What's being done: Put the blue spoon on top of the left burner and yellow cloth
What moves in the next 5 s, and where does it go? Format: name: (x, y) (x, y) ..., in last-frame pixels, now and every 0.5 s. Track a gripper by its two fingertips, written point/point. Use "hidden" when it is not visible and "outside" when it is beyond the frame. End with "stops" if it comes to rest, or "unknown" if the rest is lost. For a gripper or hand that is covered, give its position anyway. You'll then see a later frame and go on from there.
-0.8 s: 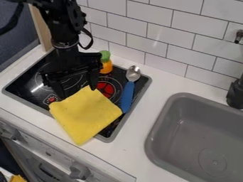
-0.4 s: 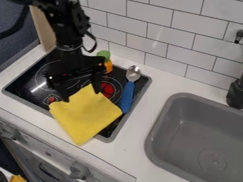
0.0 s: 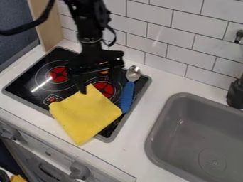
blue-handled spoon: (129, 89) (129, 89) (129, 89) (130, 89) (131, 88) (129, 83) (126, 78) (122, 78) (108, 75) (90, 74) (72, 73)
orange bottle with green cap: (104, 63) (104, 63) (104, 63) (104, 63) (104, 63) (104, 63) (104, 63) (102, 62) (90, 61) (72, 61) (54, 61)
black robot gripper: (84, 94)/(114, 85) (98, 98)/(126, 93) (112, 103)/(139, 101) (117, 101)/(140, 99) (123, 100)/(142, 98) (123, 94)/(140, 91) (120, 89)/(136, 86) (116, 90)/(132, 87) (104, 87)/(119, 83) (86, 86)/(101, 81) (69, 85)/(83, 78)

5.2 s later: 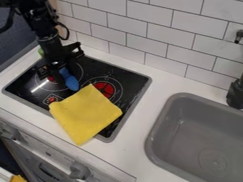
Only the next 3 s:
blue-handled spoon: (65, 73) (52, 75) (50, 73) (52, 69) (55, 71) (57, 81) (59, 87)
black robot gripper: (62, 85)/(76, 78) (51, 87)/(66, 78) (50, 85)/(63, 76) (52, 82)/(65, 73) (53, 83)/(67, 75) (54, 93)/(68, 85) (55, 98)/(69, 91)

